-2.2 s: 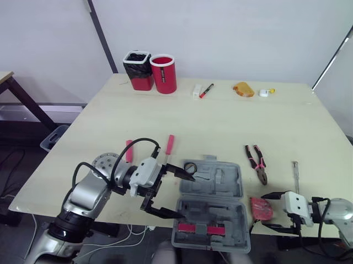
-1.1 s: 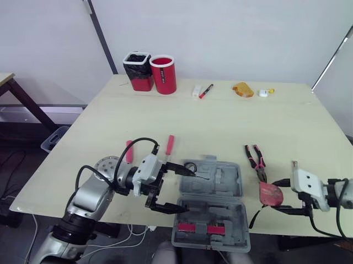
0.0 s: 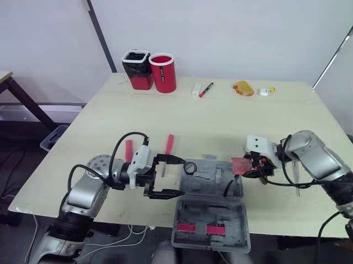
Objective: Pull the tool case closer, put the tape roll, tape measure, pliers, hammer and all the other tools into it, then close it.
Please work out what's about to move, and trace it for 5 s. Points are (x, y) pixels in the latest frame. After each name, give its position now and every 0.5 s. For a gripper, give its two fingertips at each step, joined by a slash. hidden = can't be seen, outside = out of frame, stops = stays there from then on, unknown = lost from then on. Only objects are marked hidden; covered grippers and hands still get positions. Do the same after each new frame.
pink tape measure: (242, 166) (237, 171) (232, 171) (230, 170) (230, 170) (230, 170) (230, 170) (229, 170) (227, 170) (223, 170) (222, 170)
pink and black pliers: (257, 164) (257, 164) (257, 164) (257, 164) (257, 164) (257, 164) (257, 164) (257, 164) (254, 163) (250, 163) (249, 162)
clear tester screwdriver: (296, 178) (296, 178) (296, 178) (296, 178) (296, 178) (296, 178) hidden (296, 177) (293, 176) (287, 175) (286, 173)
left gripper: (186, 162)/(185, 193) (184, 160)/(184, 189) (182, 157)/(182, 184) (182, 158)/(182, 185) (182, 158)/(182, 186) (181, 158)/(181, 185) (181, 157)/(181, 185) (180, 157)/(180, 185) (180, 158)/(180, 186) (178, 159)/(179, 186) (167, 157)/(170, 182)
right gripper: (244, 157)/(242, 175) (238, 163)/(238, 181) (232, 163)/(233, 180) (232, 162)/(232, 180) (236, 152)/(233, 173) (231, 150)/(227, 166) (231, 160)/(229, 166) (231, 164)/(229, 170) (230, 166)/(227, 171) (226, 166)/(224, 171) (240, 165)/(237, 170)

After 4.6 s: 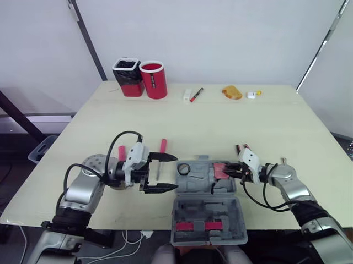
left gripper: (178, 159)/(179, 186) (164, 157)/(168, 181) (150, 155)/(158, 176) (110, 169)/(125, 182) (91, 183)/(108, 193) (85, 188)/(104, 197) (106, 179)/(122, 192) (142, 166)/(151, 188) (166, 158)/(167, 187) (176, 154)/(175, 184) (177, 153)/(175, 183)
right gripper: (225, 166)/(223, 171) (244, 165)/(240, 169) (262, 163)/(258, 168) (308, 179)/(291, 190) (326, 193)/(307, 202) (332, 195)/(312, 205) (310, 179)/(292, 192) (280, 165)/(264, 177) (265, 164)/(247, 171) (257, 167)/(245, 169) (257, 164)/(251, 166)

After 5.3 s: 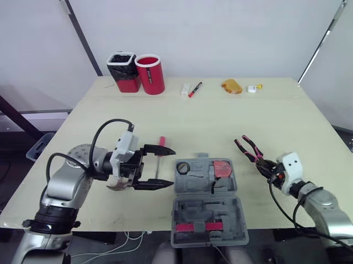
pink and black pliers: (254, 155) (226, 163) (204, 172) (202, 180) (200, 183) stops
left gripper: (176, 153)/(174, 183) (163, 155)/(161, 184) (153, 158)/(151, 186) (153, 161)/(150, 189) (156, 162)/(153, 190) (157, 162)/(154, 190) (159, 162)/(156, 191) (161, 165)/(157, 193) (161, 167)/(158, 195) (152, 161)/(155, 187) (127, 170)/(137, 190)
right gripper: (260, 160)/(256, 163) (237, 163)/(235, 171) (218, 168)/(217, 178) (211, 176)/(211, 184) (209, 173)/(208, 189) (206, 168)/(206, 190) (200, 174)/(199, 178) (199, 176)/(199, 180) (199, 178)/(198, 181) (203, 175)/(202, 179) (254, 182)/(244, 187)

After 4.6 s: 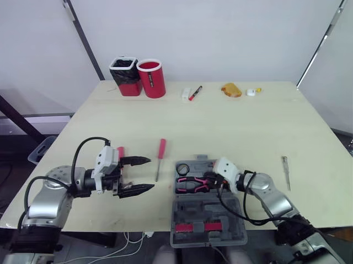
pink and black pliers: (200, 185) (200, 185) (200, 184) (200, 184) (200, 184) (200, 184) (200, 184) (200, 184) (200, 184) (200, 182) (201, 178)
grey tool case: (208, 202) (208, 202) (208, 202) (208, 202) (208, 202) (208, 202) (208, 202) (208, 202) (208, 202) (208, 200) (208, 195)
left gripper: (151, 160)/(155, 185) (123, 171)/(134, 190) (95, 183)/(113, 195) (81, 191)/(102, 202) (104, 193)/(120, 209) (147, 186)/(152, 211) (163, 199)/(163, 200) (168, 195)/(168, 197) (173, 196)/(173, 198) (176, 194)/(176, 196) (178, 188)/(177, 191)
right gripper: (204, 174)/(203, 178) (261, 183)/(250, 188) (318, 192)/(297, 198) (341, 203)/(317, 208) (323, 196)/(303, 205) (276, 182)/(264, 201) (247, 191)/(247, 194) (233, 193)/(233, 195) (233, 193)/(233, 195) (233, 191)/(233, 193) (233, 187)/(233, 189)

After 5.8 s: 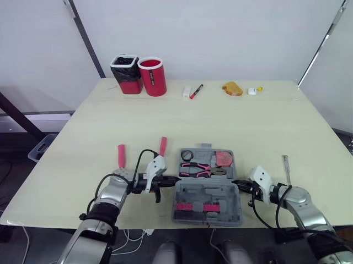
pink tape measure: (224, 159) (222, 157) (221, 156) (221, 153) (219, 153) (218, 152) (217, 151) (219, 153) stops
pink and black pliers: (202, 170) (201, 169) (200, 168) stops
grey tool case: (207, 187) (206, 185) (206, 184) (205, 181) stops
right gripper: (232, 181)/(232, 183) (231, 179)/(231, 181) (229, 178)/(230, 179) (229, 175)/(229, 177) (228, 174)/(229, 176) (227, 172)/(228, 174) (227, 171)/(227, 173) (227, 173)/(228, 174) (228, 174)/(229, 175) (230, 174)/(230, 176) (233, 175)/(234, 177)

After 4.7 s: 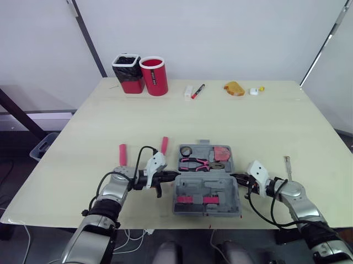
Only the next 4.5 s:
clear tester screwdriver: (287, 172) (287, 172) (287, 172) (287, 172) (287, 172) (287, 172) (287, 172) (287, 172) (281, 166) (259, 157)
left gripper: (181, 174)/(179, 176) (180, 174)/(178, 176) (170, 166)/(170, 168) (109, 178)/(123, 184) (79, 189)/(99, 197) (101, 184)/(116, 197) (143, 169)/(149, 190) (177, 155)/(176, 184) (177, 154)/(176, 184) (166, 153)/(165, 181)
right gripper: (230, 174)/(231, 176) (236, 175)/(236, 178) (251, 165)/(251, 167) (306, 182)/(289, 187) (336, 199)/(311, 202) (330, 196)/(306, 197) (309, 181)/(289, 181) (290, 169)/(278, 168) (283, 167)/(279, 168) (261, 157)/(258, 161)

